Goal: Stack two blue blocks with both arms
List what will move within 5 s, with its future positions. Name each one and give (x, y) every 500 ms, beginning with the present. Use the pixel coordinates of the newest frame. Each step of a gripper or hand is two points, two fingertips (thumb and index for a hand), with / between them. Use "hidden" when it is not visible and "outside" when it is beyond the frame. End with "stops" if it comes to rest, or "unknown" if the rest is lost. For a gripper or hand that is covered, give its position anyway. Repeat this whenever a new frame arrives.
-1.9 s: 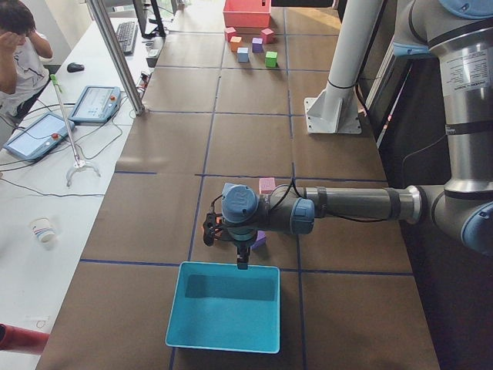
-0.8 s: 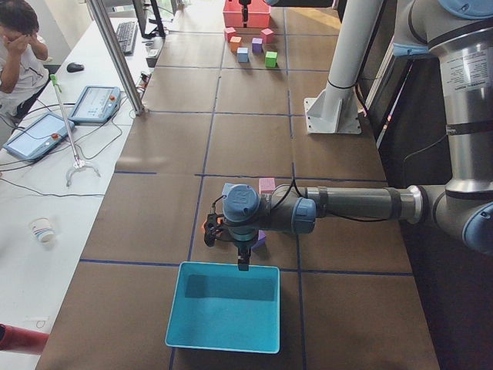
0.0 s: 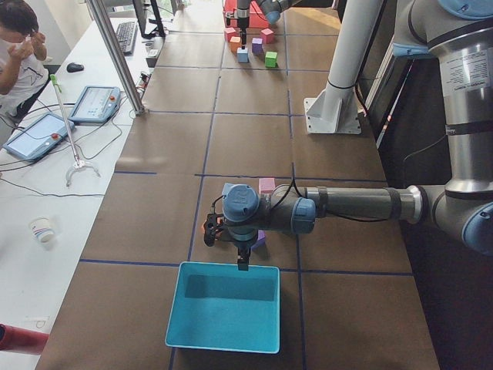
light blue block: (243, 55) (243, 55) (240, 62) (236, 73) (231, 85) (231, 94) (233, 102) (236, 109) stops
hand on the left: (27, 45)/(30, 39) (32, 50)/(34, 45) (36, 53)/(38, 50) (40, 53)/(43, 53) (43, 53)/(47, 56) (43, 50)/(47, 52) (40, 43)/(44, 43) (38, 36)/(41, 33) (36, 35)/(39, 31) stops
hand on the right: (35, 39)/(34, 34) (37, 41)/(36, 36) (42, 44)/(43, 40) (49, 46)/(52, 44) (55, 49)/(62, 48) (59, 51)/(67, 51) (61, 53)/(68, 52) stops
robot's left gripper: (246, 264)/(248, 236) (246, 265)/(248, 237) (247, 265)/(248, 238) (247, 266)/(249, 238) (246, 264)/(248, 237) (246, 264)/(248, 237) (247, 265)/(248, 237) (246, 264)/(248, 236) (236, 257)/(240, 230) (212, 237)/(218, 212) (213, 205)/(219, 183)
robot's right gripper: (242, 49)/(241, 41) (243, 54)/(241, 46) (244, 59)/(243, 51) (242, 61)/(241, 56) (234, 79)/(233, 74) (232, 108)/(233, 102) (237, 115)/(237, 108) (232, 113)/(233, 102) (210, 77)/(211, 68) (221, 27)/(218, 20) (249, 2)/outside

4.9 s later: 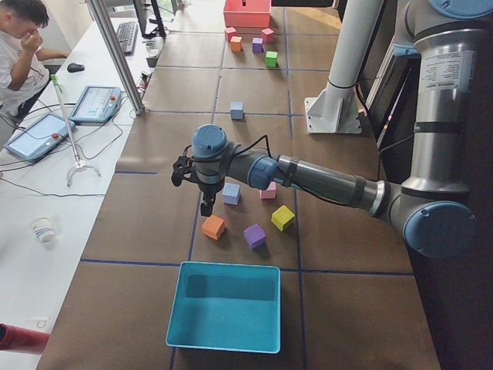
light blue block: (231, 193) (231, 193) (231, 193) (231, 193) (231, 193) (230, 192) (229, 151) (232, 114) (236, 96) stops
robot's left gripper: (209, 214)/(215, 190) (218, 197)/(224, 176) (224, 197)/(230, 179) (228, 200)/(234, 183) (229, 203)/(234, 186) (229, 198)/(232, 188) (224, 158)/(226, 149) (234, 109)/(234, 101) (236, 101)/(237, 95) (237, 105)/(237, 98) (236, 105)/(237, 99)
robot's right gripper: (242, 6)/outside outside stops

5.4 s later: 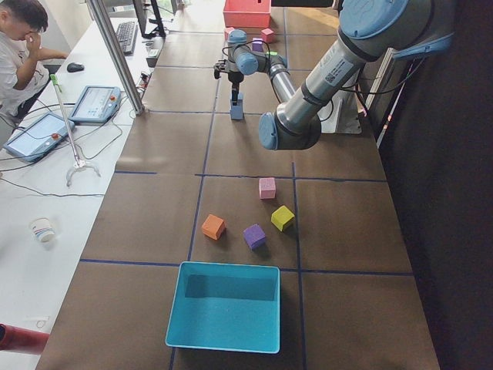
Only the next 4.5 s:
hand on the left: (29, 38)/(34, 33) (28, 39)/(33, 34) (27, 40)/(32, 34) (28, 40)/(33, 34) (30, 38)/(34, 34) (32, 37)/(36, 33) (34, 40)/(39, 37) (38, 44)/(42, 42) (41, 48)/(45, 47) (47, 57)/(52, 60)
robot's left gripper: (233, 104)/(234, 93) (223, 113)/(227, 100) (213, 166)/(222, 149) (215, 242)/(226, 218) (238, 286)/(244, 256) (246, 296)/(251, 265) (246, 295)/(251, 264) (247, 296)/(252, 266) (248, 297)/(252, 267) (244, 294)/(250, 264)

